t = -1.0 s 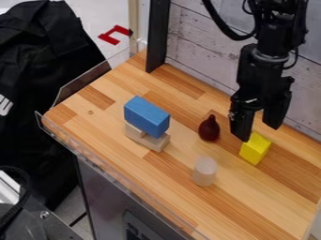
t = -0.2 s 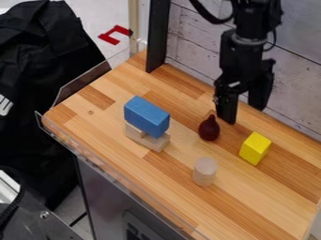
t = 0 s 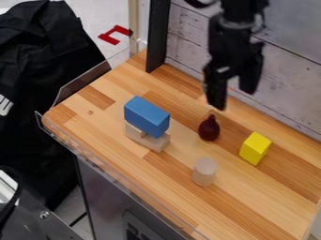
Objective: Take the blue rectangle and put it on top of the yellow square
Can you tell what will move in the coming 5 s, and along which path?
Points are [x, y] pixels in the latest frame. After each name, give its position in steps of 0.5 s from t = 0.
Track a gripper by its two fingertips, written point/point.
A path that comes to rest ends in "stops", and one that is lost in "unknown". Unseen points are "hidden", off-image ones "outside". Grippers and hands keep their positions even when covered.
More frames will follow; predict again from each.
blue rectangular block: [147, 117] [147, 117] [147, 117] [147, 117] [147, 117] [147, 117] [145, 119] [180, 119] [214, 119] [244, 121] [258, 134]
black robot gripper: [218, 107]/[248, 92] [176, 95]/[204, 76] [142, 101]/[170, 82] [140, 110]/[166, 91] [137, 119]/[161, 99] [136, 126]/[158, 107] [138, 127]/[154, 113] [172, 127]/[189, 112] [207, 126]/[223, 111] [237, 128]/[254, 113] [252, 141]/[268, 126]

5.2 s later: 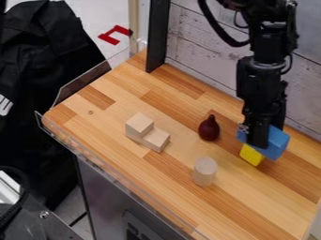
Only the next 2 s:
black robot gripper: [258, 146]/[274, 131] [258, 148]/[274, 133] [251, 152]/[271, 134] [250, 131]/[273, 111] [253, 94]/[277, 73]

